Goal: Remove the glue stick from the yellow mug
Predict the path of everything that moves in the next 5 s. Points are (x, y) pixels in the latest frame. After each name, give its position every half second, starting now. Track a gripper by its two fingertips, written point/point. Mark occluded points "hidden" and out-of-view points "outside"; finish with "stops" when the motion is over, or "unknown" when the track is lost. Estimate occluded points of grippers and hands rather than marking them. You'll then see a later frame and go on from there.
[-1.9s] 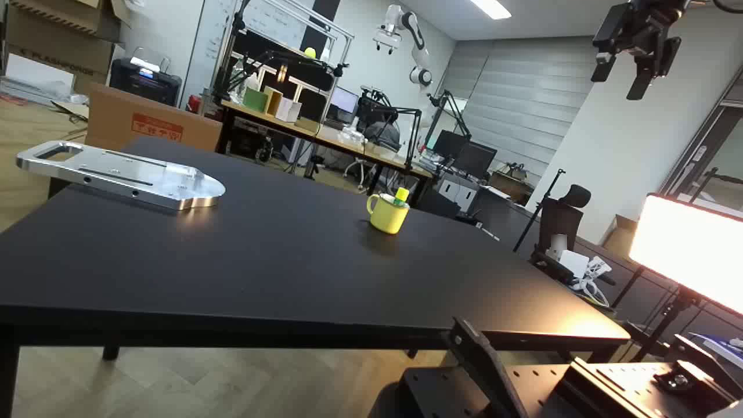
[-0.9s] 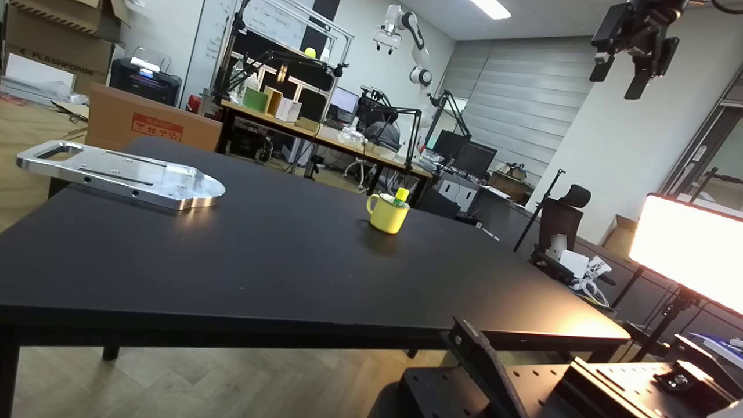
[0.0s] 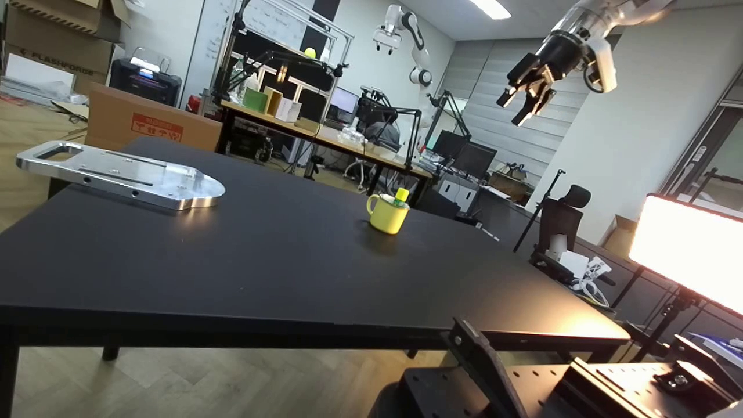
gripper: (514, 123)/(500, 106) (509, 125)/(495, 109) (504, 122)/(489, 107) (476, 112)/(462, 101) (448, 116)/(434, 108) (426, 137)/(412, 129) (416, 160)/(401, 152) (414, 177)/(399, 169) (415, 187)/(399, 180) (416, 194)/(400, 189) (411, 195)/(395, 190)

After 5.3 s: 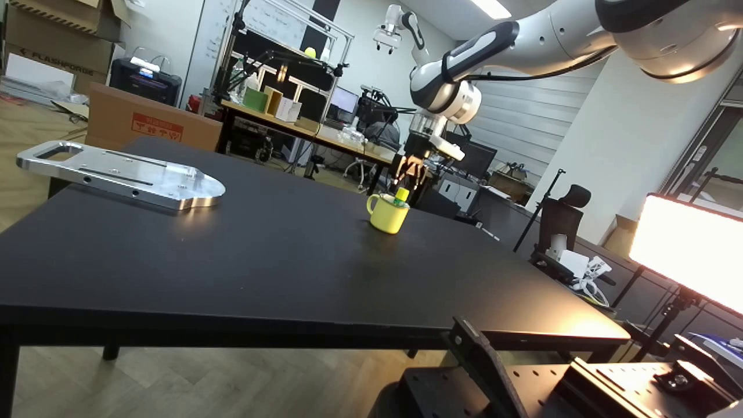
green and yellow glue stick: (396, 207) (398, 206) (408, 186) (438, 165) (492, 171) (525, 207) (528, 237) (529, 249) (532, 256) (534, 261) (534, 261)
gripper: (407, 196)/(392, 193) (403, 198)/(397, 197) (412, 179)/(406, 178) (440, 148)/(434, 145) (501, 162)/(495, 159) (538, 199)/(531, 195) (533, 229)/(526, 227) (541, 248)/(534, 246) stops

